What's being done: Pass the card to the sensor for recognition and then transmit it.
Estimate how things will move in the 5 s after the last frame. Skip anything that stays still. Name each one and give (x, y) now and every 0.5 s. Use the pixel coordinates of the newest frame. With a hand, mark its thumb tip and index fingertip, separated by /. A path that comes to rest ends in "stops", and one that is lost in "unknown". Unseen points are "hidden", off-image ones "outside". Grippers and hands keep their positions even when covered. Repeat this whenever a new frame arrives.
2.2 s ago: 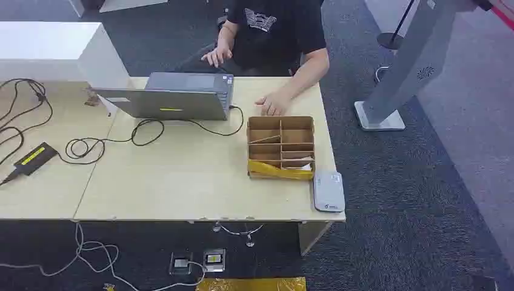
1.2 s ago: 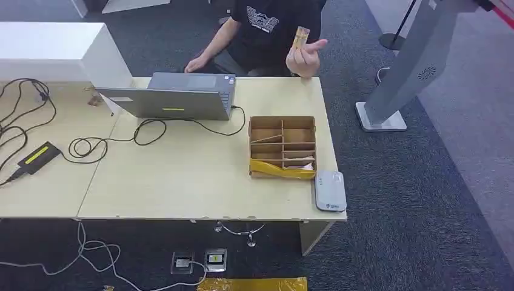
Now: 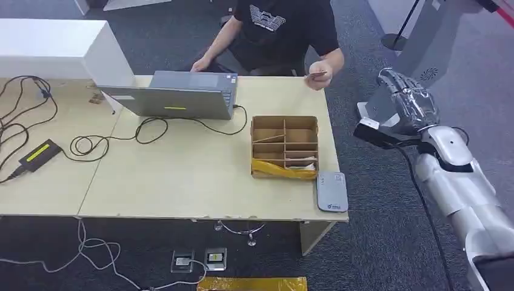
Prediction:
tan printed card: (316, 76) (362, 109) (377, 128) (381, 120) (384, 120) (377, 138) (365, 160) (344, 176) (336, 181) (336, 185) (337, 188)
human hand on the left: (206, 68)/(195, 73) (205, 67)/(193, 73) (206, 67)/(194, 73) (206, 68)/(195, 74) (206, 68)/(195, 74) (196, 67)/(187, 70) (186, 66)/(180, 66) (186, 66)/(181, 66) (186, 66)/(180, 66) stops
human hand on the right: (312, 71)/(312, 79) (361, 105)/(369, 108) (376, 121)/(384, 119) (384, 115)/(391, 112) (292, 66)/(290, 69) (258, 59)/(256, 64) (247, 64)/(247, 69) stops
silver robot hand: (381, 125)/(379, 76) (375, 131)/(372, 86) (377, 138)/(372, 91) (383, 125)/(379, 113) (386, 121)/(382, 114) (381, 139)/(377, 131) (370, 160)/(368, 153) (347, 176)/(345, 169) (337, 184)/(333, 178) (337, 188)/(333, 182) (337, 192)/(333, 186)

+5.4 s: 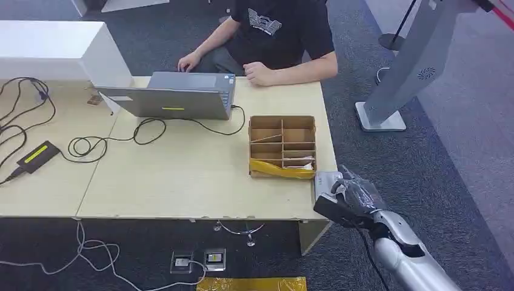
tan printed card: (337, 191) (338, 193) (339, 175) (334, 136) (319, 118) (311, 120) (301, 110) (276, 83) (266, 79) (267, 90) (267, 92)
human hand on the left: (188, 71)/(182, 72) (231, 42)/(232, 43) (297, 4)/(307, 9) (300, 10)/(309, 22) outside outside outside outside outside outside outside
human hand on the right: (244, 66)/(245, 71) (244, 66)/(245, 71) (243, 67)/(244, 72) (244, 66)/(244, 72) (248, 65)/(248, 72) (275, 83)/(275, 90) (297, 103)/(301, 108) (279, 78)/(281, 83) (271, 76)/(272, 81) (269, 88)/(271, 95) (267, 90)/(270, 98)
silver robot hand: (337, 195)/(333, 190) (338, 196)/(333, 191) (340, 178)/(336, 171) (336, 139)/(333, 130) (322, 121)/(314, 113) (315, 124)/(307, 115) (313, 129)/(307, 111) (310, 140)/(306, 99) (316, 156)/(316, 107) (329, 174)/(332, 128) (321, 178)/(324, 133)

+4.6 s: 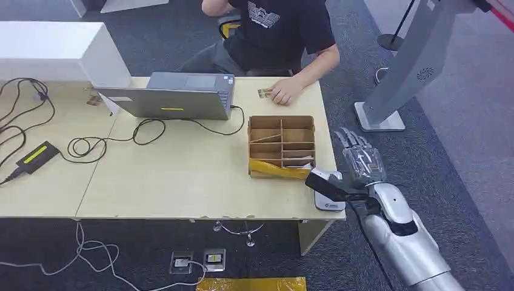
human hand on the left: outside outside outside outside outside outside outside outside outside (207, 35)/(202, 39) (200, 50)/(195, 53)
silver robot hand: (332, 178)/(335, 132) (318, 179)/(321, 134) (306, 182)/(308, 137) (299, 181)/(302, 138) (294, 182)/(297, 140) (292, 186)/(293, 144) (289, 188)/(291, 146) (287, 185)/(290, 149) (290, 180)/(288, 167) (288, 179)/(286, 174) (282, 184)/(280, 160)

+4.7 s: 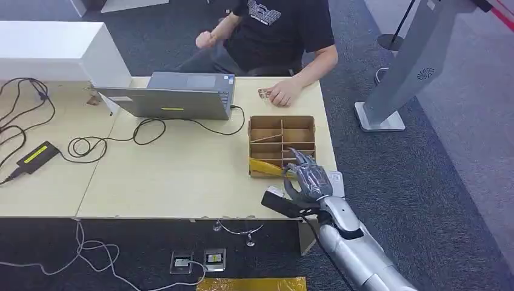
human hand on the left: (207, 35)/(202, 39) (196, 60)/(191, 62) (194, 71)/(187, 73) stops
silver robot hand: (286, 179)/(284, 171) (280, 187)/(277, 153) (276, 188)/(276, 145) (277, 185)/(278, 144) (280, 184)/(281, 143) (283, 181)/(284, 145) (290, 172)/(288, 158) (291, 171)/(289, 160) (288, 179)/(287, 146) (288, 182)/(289, 141) (289, 182)/(290, 141)

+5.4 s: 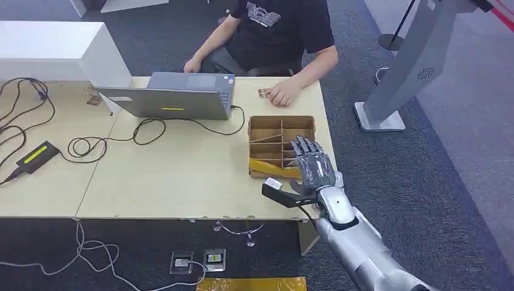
silver robot hand: (291, 182)/(291, 141) (297, 169)/(295, 149) (300, 165)/(298, 150) (298, 170)/(296, 135) (295, 174)/(292, 134) (294, 172)/(290, 131) (294, 168)/(289, 126) (295, 169)/(289, 128) (298, 172)/(292, 131) (302, 172)/(295, 131) (302, 171)/(295, 130)

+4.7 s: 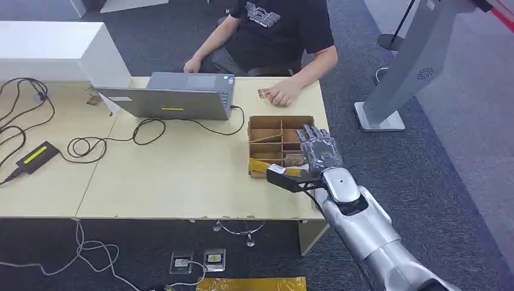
silver robot hand: (303, 171)/(296, 130) (301, 171)/(294, 130) (300, 172)/(293, 131) (301, 175)/(295, 134) (306, 179)/(301, 139) (306, 180)/(300, 140) (302, 184)/(295, 144) (300, 187)/(292, 148) (300, 185)/(293, 146) (299, 181)/(293, 149) (298, 175)/(294, 154)

